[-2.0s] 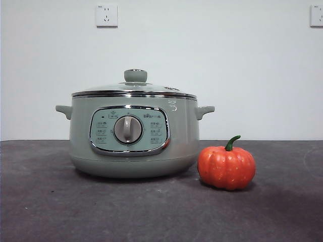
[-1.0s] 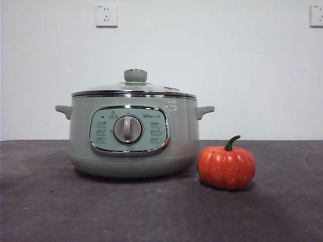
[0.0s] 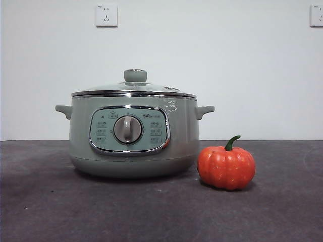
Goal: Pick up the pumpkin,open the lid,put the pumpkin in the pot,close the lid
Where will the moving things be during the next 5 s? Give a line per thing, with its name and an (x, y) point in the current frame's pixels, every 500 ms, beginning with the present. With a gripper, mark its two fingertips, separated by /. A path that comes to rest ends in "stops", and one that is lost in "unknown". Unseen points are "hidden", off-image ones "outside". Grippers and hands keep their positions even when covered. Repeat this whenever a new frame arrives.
orange pumpkin: (227, 166) (227, 166) (227, 166) (227, 166) (232, 141) (244, 79) (272, 2) (273, 1) (273, 0) (272, 0) (237, 18)
glass pot lid with green knob: (134, 87) (134, 87) (134, 87) (134, 87) (134, 87) (134, 87) (134, 87) (134, 87) (134, 86) (132, 79) (87, 12)
left gripper: outside outside outside outside outside outside (96, 32)/(126, 11) (124, 82)/(155, 73) (124, 80)/(150, 77) (122, 70)/(143, 66) outside
right gripper: outside outside (233, 82)/(274, 101) (210, 156)/(252, 153) (212, 144)/(257, 140) (225, 80)/(271, 82) outside outside outside outside (213, 16)/(255, 31)

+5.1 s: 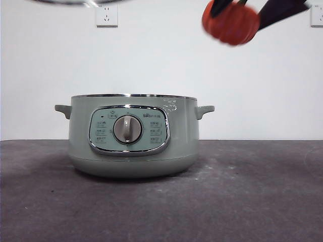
orange pumpkin: (231, 21) (149, 63) hidden hidden hidden hidden hidden hidden hidden hidden hidden
glass pot lid with green knob: (80, 0) hidden hidden hidden hidden (107, 33) (132, 63) (133, 78) (133, 84) stops
left gripper: outside outside outside outside outside outside (124, 50)/(145, 48) (127, 68)/(147, 66) (127, 76)/(147, 75) (127, 79)/(146, 77) (127, 80)/(146, 78)
right gripper: (213, 16)/(255, 31) (133, 63)/(166, 70) (123, 127)/(157, 127) (133, 101)/(172, 103) (168, 10)/(208, 15) outside outside outside outside outside outside

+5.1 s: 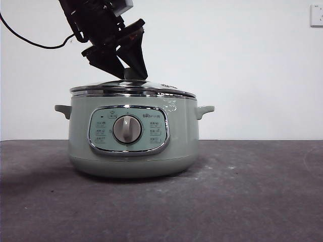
left gripper: (127, 80)/(146, 78) (117, 82)/(148, 78) (111, 56)/(141, 48) outside outside outside outside outside outside outside outside

